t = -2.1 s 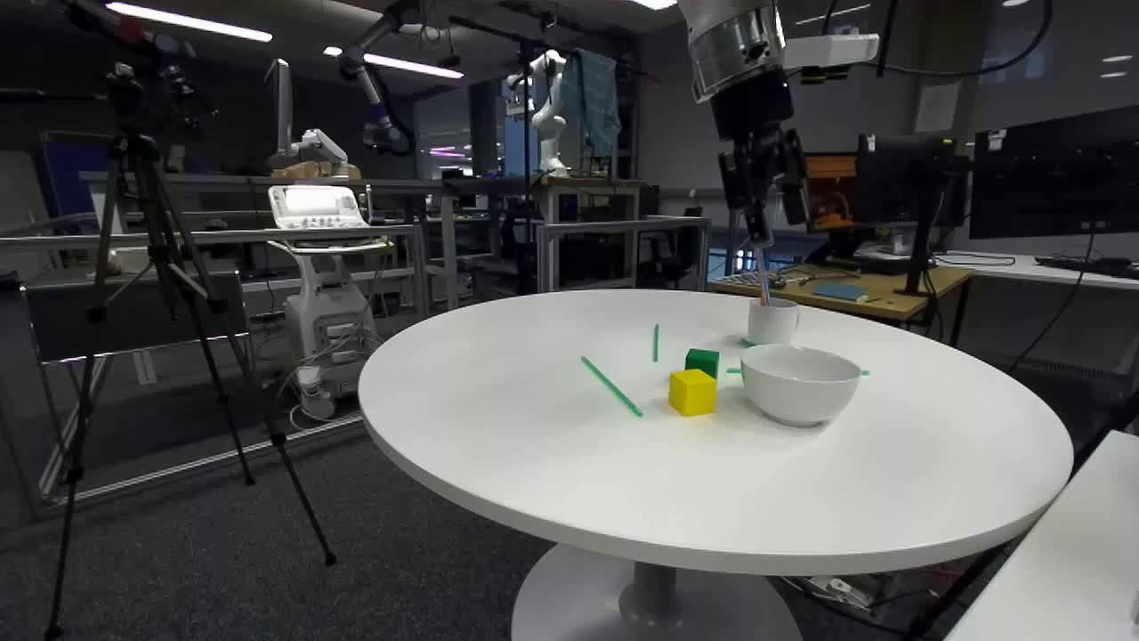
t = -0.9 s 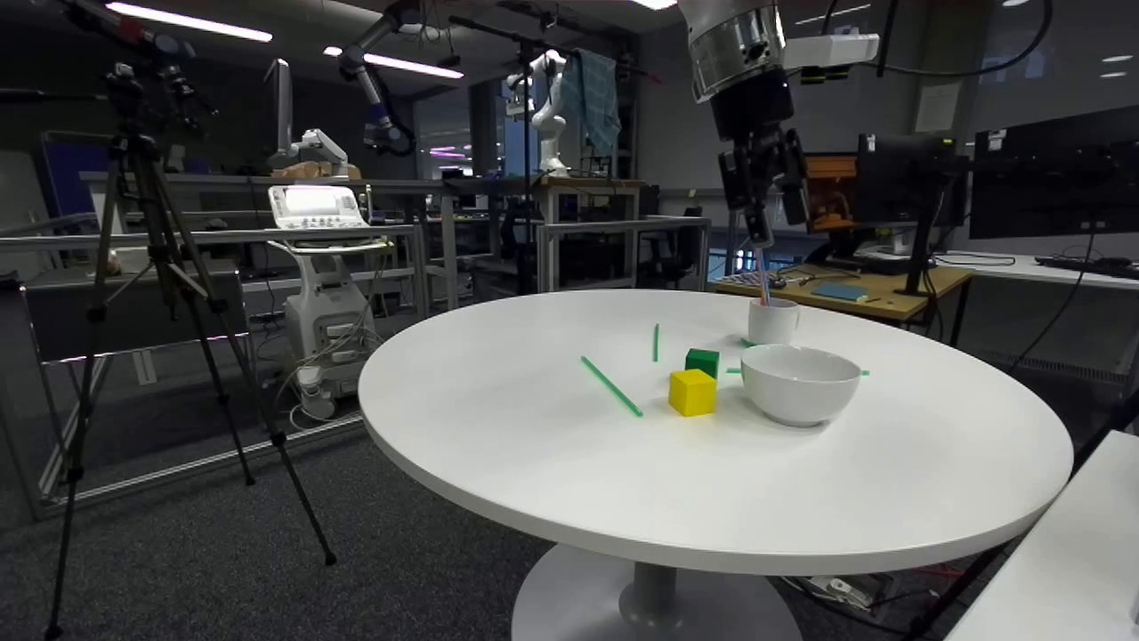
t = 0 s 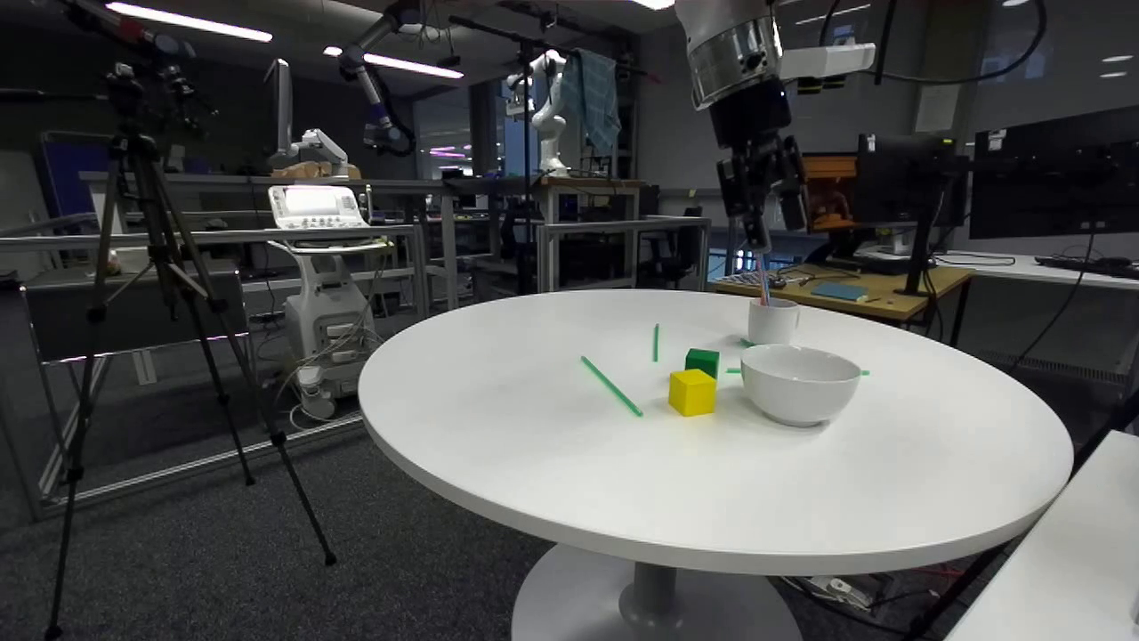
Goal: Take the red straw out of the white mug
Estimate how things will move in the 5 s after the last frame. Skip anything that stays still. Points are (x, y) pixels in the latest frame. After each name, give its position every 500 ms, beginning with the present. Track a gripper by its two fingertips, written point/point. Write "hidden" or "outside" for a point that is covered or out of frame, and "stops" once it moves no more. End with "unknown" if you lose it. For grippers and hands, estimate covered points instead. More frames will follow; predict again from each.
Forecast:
gripper: (794, 231)/(762, 253) (775, 246)/(740, 265) (775, 227)/(736, 241) (779, 228)/(738, 241) (785, 211)/(743, 221) (787, 206)/(746, 216) (788, 208)/(747, 219) (784, 223)/(748, 235) (784, 217)/(751, 227) (766, 217)/(734, 221) (772, 234)/(741, 236)

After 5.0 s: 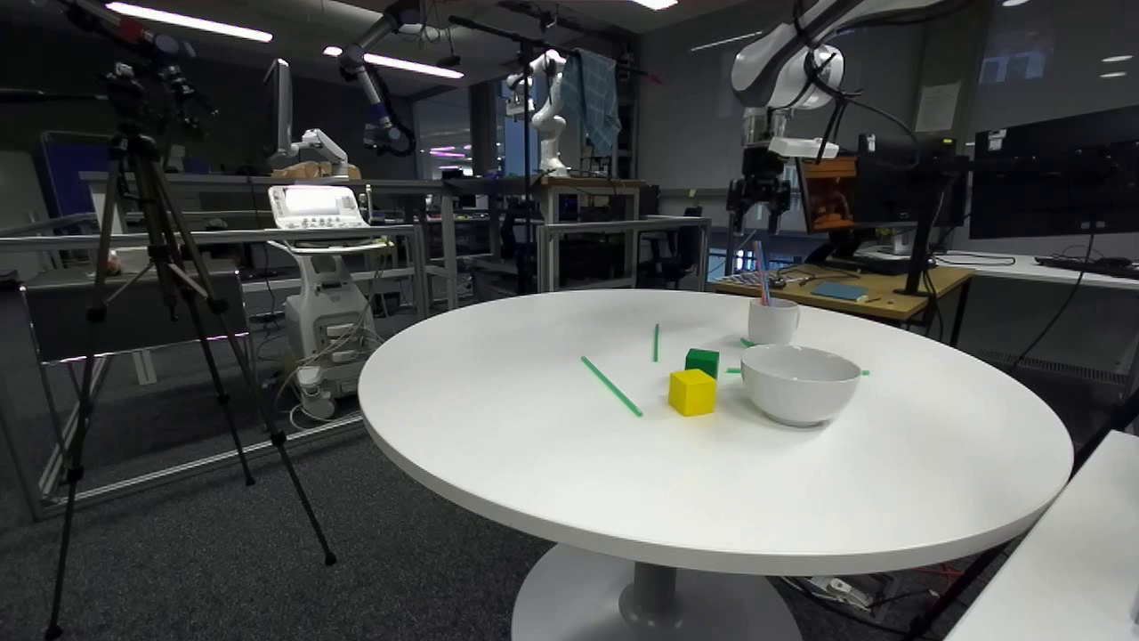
gripper: (772, 234)/(741, 236) (786, 254)/(755, 257) (795, 255)/(766, 262) (798, 257)/(769, 265) (783, 256)/(755, 262) (773, 255)/(747, 260) (765, 256)/(741, 260) (760, 260)/(737, 265) (762, 264)/(739, 268) (759, 266)/(747, 268) (753, 266)/(753, 266)

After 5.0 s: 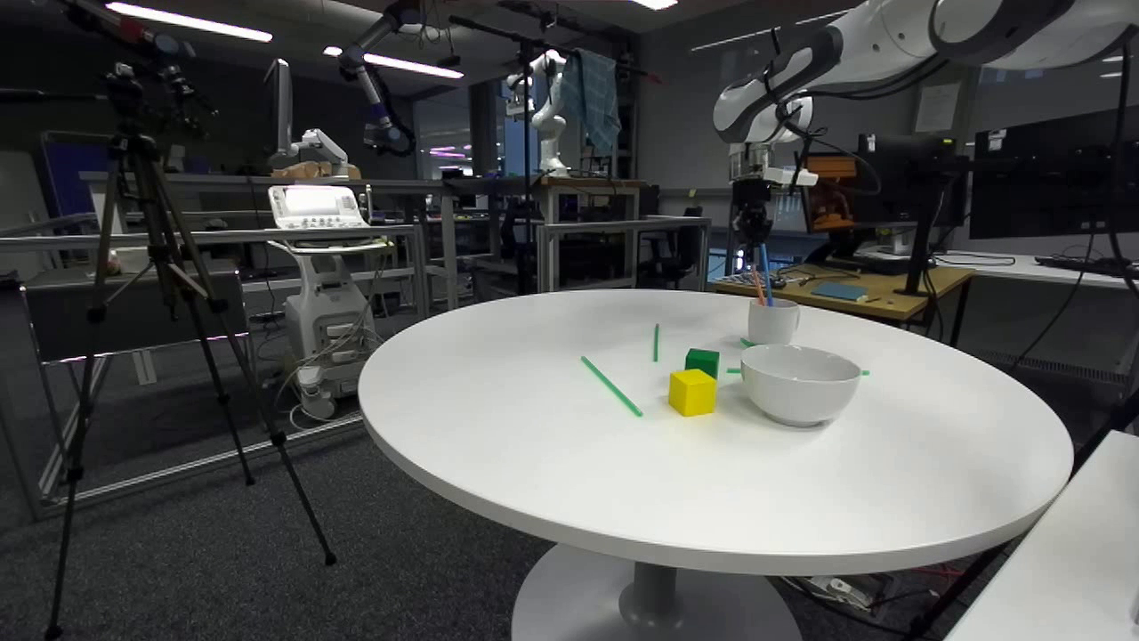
red straw: (762, 296) (762, 296) (762, 296) (762, 296) (762, 296) (761, 295) (759, 294) (757, 292) (747, 271) (735, 254) (723, 252)
blue straw: (769, 292) (769, 292) (769, 292) (769, 292) (770, 292) (774, 292) (779, 292) (784, 292) (799, 291) (812, 290) (812, 290)
gripper: (753, 266)/(753, 266) (759, 265)/(747, 266) (764, 262)/(742, 265) (764, 269)/(743, 272) (761, 273)/(745, 275) (754, 276)/(750, 276) (751, 276)/(751, 276) (743, 257)/(743, 257) (734, 226)/(734, 226) (720, 219)/(720, 219) (702, 221)/(702, 221)

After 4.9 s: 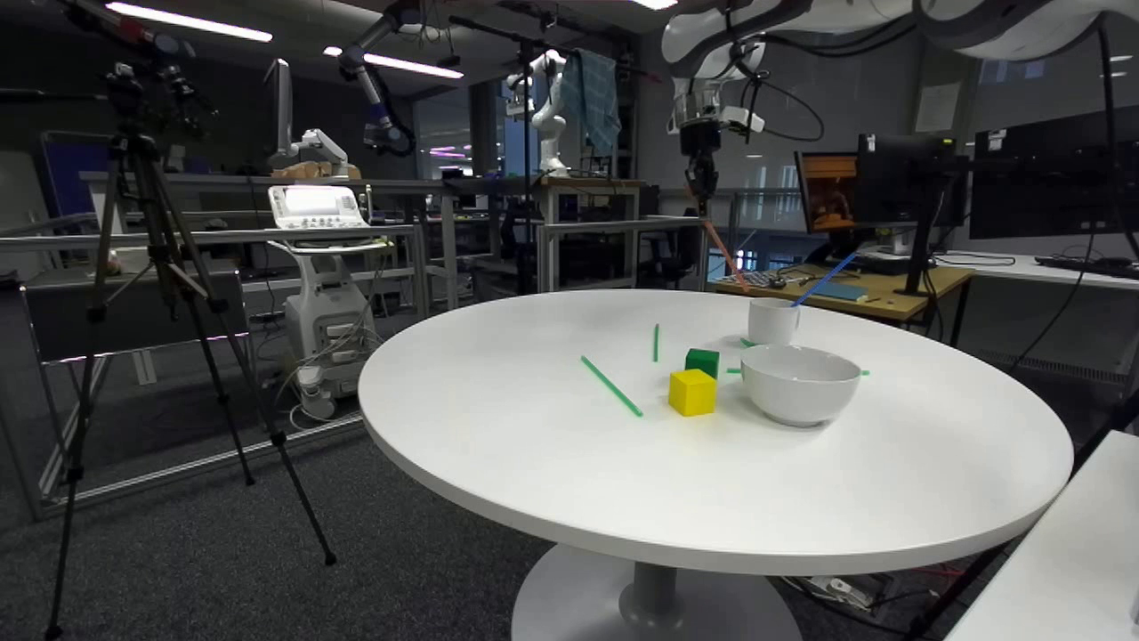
red straw: (724, 253) (719, 250) (715, 253) (707, 261) (707, 271) (711, 280) (719, 289) (728, 300) (736, 308) (745, 315) (753, 321)
gripper: (706, 221)/(706, 221) (703, 226)/(703, 226) (700, 236)/(700, 236) (691, 245)/(691, 245) (692, 256)/(692, 257) (694, 265)/(694, 266) (703, 276)/(703, 276) (708, 288)/(708, 288) (720, 304)/(719, 304) (732, 312)/(732, 312) (739, 316)/(739, 316)

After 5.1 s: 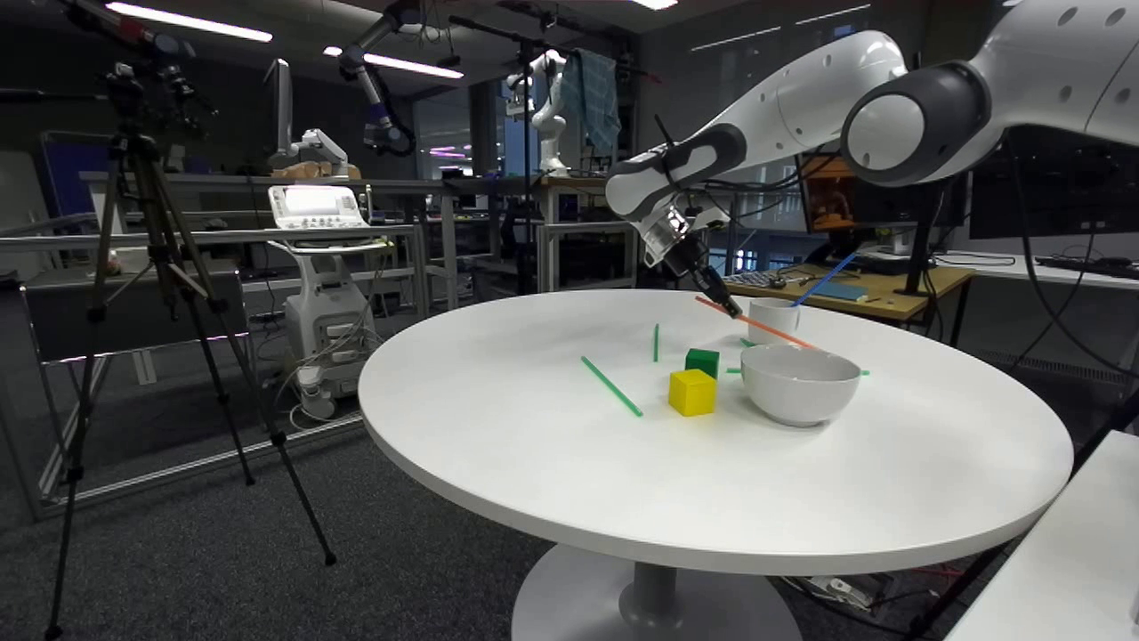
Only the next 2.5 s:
red straw: (755, 322) (753, 348) stops
gripper: (739, 316)/(739, 316) (741, 317)/(739, 320) (733, 304)/(728, 311) (713, 262)/(708, 270) (705, 222)/(698, 231) (705, 220)/(698, 228)

